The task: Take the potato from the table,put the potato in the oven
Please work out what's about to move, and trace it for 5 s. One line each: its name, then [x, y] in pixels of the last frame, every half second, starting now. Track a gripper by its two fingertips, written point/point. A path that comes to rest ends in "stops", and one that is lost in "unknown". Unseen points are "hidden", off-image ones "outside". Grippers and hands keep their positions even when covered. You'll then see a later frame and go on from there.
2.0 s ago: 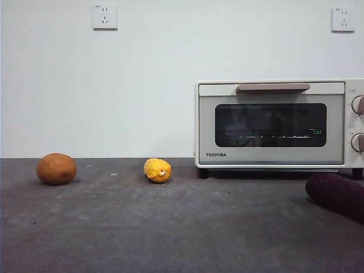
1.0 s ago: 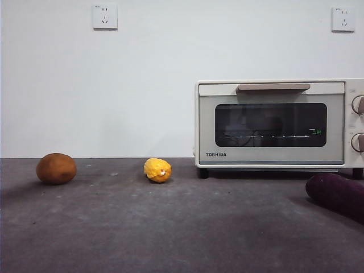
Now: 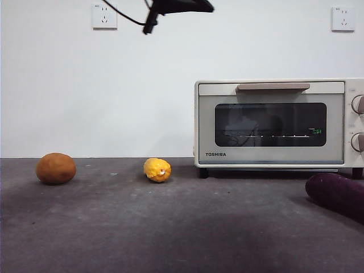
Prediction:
toaster oven door: [271, 123] [271, 123] [271, 123] [271, 123] [271, 123] [271, 123] [271, 123] [272, 123] [274, 123] [277, 125] [279, 130]
left gripper: [212, 11]/[214, 9] [236, 26]/[238, 23] [250, 33]/[252, 31] [255, 53]/[258, 51] [254, 80]/[257, 78] [255, 84]/[258, 82] [255, 84]/[258, 82] [256, 85]/[259, 83] [262, 87]/[264, 84] [269, 94]/[273, 91] [269, 108]/[272, 106]

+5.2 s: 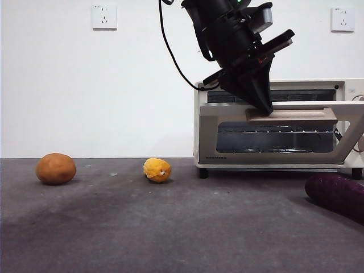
toaster oven door: [280, 133] [283, 143] [286, 168] stops
left gripper: [268, 115]/[272, 113] [256, 130]/[259, 128] [246, 135]/[250, 134] outside outside outside outside outside outside outside outside
right gripper: outside outside outside outside outside outside outside outside outside [46, 75]/[65, 77] [26, 103]/[76, 108]

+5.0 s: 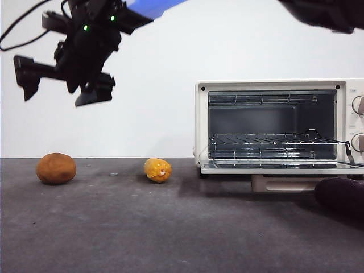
brown potato: [56, 169] [56, 169] [55, 168] [50, 168] [46, 169] [47, 152] [61, 112] [78, 89] [82, 50] hidden hidden
right gripper: [26, 101]/[76, 105] [24, 135]/[76, 138] [22, 152]/[74, 154] [20, 165]/[72, 168] [23, 171]/[69, 174] [30, 155]/[66, 158] [44, 113]/[80, 118] [61, 94]/[99, 92] [64, 58]/[104, 52] outside outside

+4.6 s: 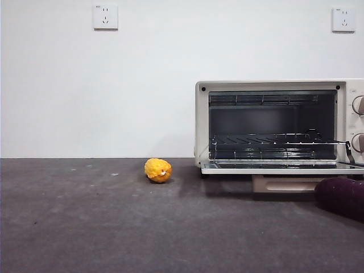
brown potato: hidden hidden [322, 75] [296, 101] [278, 120] [279, 121] [277, 126] stops
left gripper: outside outside outside outside outside outside outside outside [143, 129]/[147, 126] [172, 182]/[175, 179] [187, 186]/[190, 183]
right gripper: outside outside [304, 81]/[345, 80] [280, 106]/[318, 106] [263, 124]/[298, 125] [263, 124]/[297, 126] [268, 95]/[313, 99] outside outside outside outside

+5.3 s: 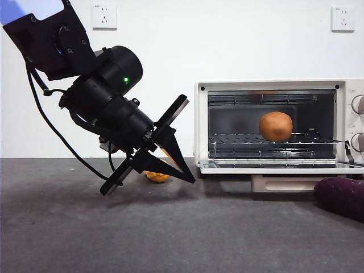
brown potato: [276, 127] [276, 127] [273, 121] [269, 119] [267, 123] stops
toaster oven door: [286, 168] [285, 167] [282, 142] [277, 126] [272, 124] stops
left gripper: [192, 183]/[195, 180] [207, 187]/[210, 183] [220, 158]/[223, 155] [224, 110]/[226, 108] [215, 86]/[216, 83] [199, 48]/[202, 46] outside outside outside outside outside

